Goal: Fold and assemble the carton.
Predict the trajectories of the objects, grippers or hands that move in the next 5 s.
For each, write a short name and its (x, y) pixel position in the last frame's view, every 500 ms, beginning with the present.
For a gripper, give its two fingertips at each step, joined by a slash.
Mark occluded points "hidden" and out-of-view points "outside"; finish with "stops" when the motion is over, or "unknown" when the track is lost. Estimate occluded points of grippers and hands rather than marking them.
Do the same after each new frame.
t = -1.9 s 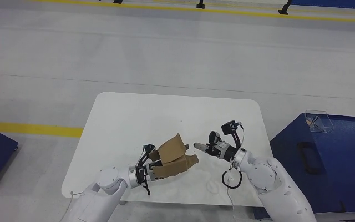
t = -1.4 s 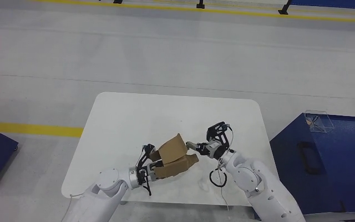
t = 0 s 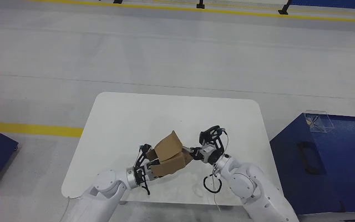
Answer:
robot's right gripper: (179, 148)/(201, 135) (202, 148)/(219, 143) (189, 161)/(202, 154) (191, 157)/(201, 151) (193, 158)/(205, 156) (185, 156)/(193, 153) (184, 152)/(192, 148) (179, 151)/(190, 146) (177, 153)/(190, 147) (187, 151)/(198, 148) (180, 153)/(192, 149)

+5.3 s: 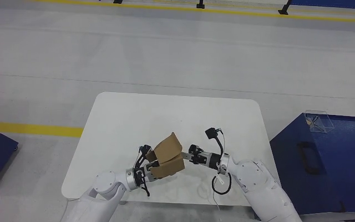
brown cardboard carton: (167, 158) (167, 158) (167, 158) (168, 158) (186, 165) (179, 161) (174, 160) (176, 163) (178, 165) stops
robot's left gripper: (178, 163)/(178, 163) (178, 163)/(178, 163) (178, 163)/(178, 163) (178, 163)/(178, 163) (197, 174)/(197, 174) (193, 168)/(193, 168) (181, 176)/(181, 175) (192, 178)/(183, 164) (197, 180)/(184, 147) (195, 180)/(185, 146) (146, 185)/(154, 153)
robot's right gripper: (179, 154)/(189, 150) (225, 132)/(229, 128) (242, 131)/(241, 127) (242, 131)/(241, 127) (242, 131)/(241, 127) (242, 131)/(241, 127) (242, 131)/(241, 127) (242, 131)/(241, 127) (242, 131)/(241, 127) (242, 131)/(241, 127) (198, 151)/(218, 142)

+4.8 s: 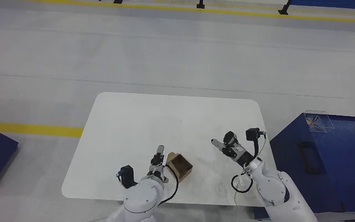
brown cardboard carton: (179, 167) (179, 167) (184, 163) (184, 163) (184, 163) (182, 164) (180, 165) (178, 167) (175, 168) (171, 169) (172, 169)
robot's left gripper: (162, 178)/(162, 145) (154, 190)/(168, 162) (159, 187)/(174, 160) (163, 187)/(178, 160) (168, 185)/(184, 159) (170, 180)/(184, 152) (167, 182)/(175, 151) (164, 185)/(171, 153) (165, 184)/(172, 152) (159, 194)/(174, 166) (159, 194)/(175, 167)
robot's right gripper: (212, 141)/(226, 134) (190, 158)/(211, 147) (185, 160)/(207, 148) (192, 153)/(214, 143) (194, 153)/(215, 144) (210, 144)/(231, 138) (194, 155)/(214, 143) (177, 156)/(196, 140) (171, 143)/(190, 131) (175, 164)/(193, 146) (176, 163)/(196, 145)

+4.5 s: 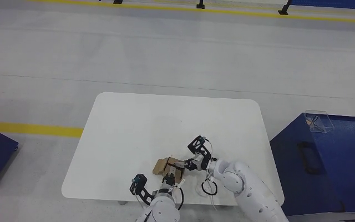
robot's left gripper: (159, 194)/(174, 166) (159, 194)/(175, 167) (159, 191)/(170, 161) (162, 188)/(169, 156) (162, 188)/(169, 156) (162, 188)/(169, 156) (162, 188)/(169, 156) (162, 186)/(155, 156) (158, 181)/(147, 156) (160, 186)/(150, 169) (159, 182)/(150, 166)
robot's right gripper: (175, 164)/(193, 146) (176, 163)/(196, 145) (189, 159)/(209, 142) (187, 167)/(206, 152) (177, 158)/(197, 144) (177, 149)/(198, 138) (176, 154)/(202, 142) (174, 155)/(200, 141) (174, 155)/(200, 142) (171, 158)/(197, 144) (170, 159)/(195, 145)

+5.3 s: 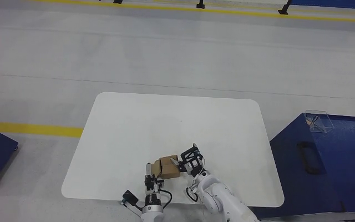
robot's left gripper: (158, 179)/(148, 164) (151, 175)/(139, 162) (146, 167)/(132, 162) (157, 165)/(146, 159) (166, 165)/(155, 157) (160, 162)/(145, 152) (159, 181)/(155, 159) (155, 179)/(159, 161) (147, 175)/(155, 161) (144, 179)/(160, 160) (148, 176)/(159, 161)
robot's right gripper: (170, 159)/(195, 145) (170, 159)/(195, 144) (169, 159)/(194, 144) (185, 148)/(212, 139) (208, 139)/(234, 136) (202, 146)/(228, 139) (187, 156)/(212, 144) (165, 157)/(188, 142) (167, 147)/(192, 136) (166, 152)/(191, 138) (163, 155)/(188, 140)

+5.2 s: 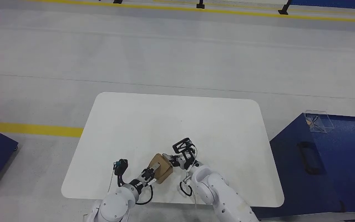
robot's left gripper: (149, 176)/(159, 163) (150, 176)/(160, 163) (151, 175)/(160, 164) (152, 174)/(160, 164) (152, 175)/(161, 164) (151, 177)/(161, 164) (150, 177)/(161, 164) (149, 177)/(161, 162) (147, 176)/(162, 160) (146, 168)/(164, 158) (143, 147)/(171, 161)
robot's right gripper: (162, 155)/(187, 141) (162, 157)/(186, 142) (164, 154)/(188, 140) (163, 158)/(186, 143) (165, 156)/(188, 143) (165, 154)/(188, 140) (163, 160)/(187, 145) (163, 155)/(187, 141) (161, 155)/(185, 142) (180, 140)/(205, 132) (187, 139)/(212, 131)

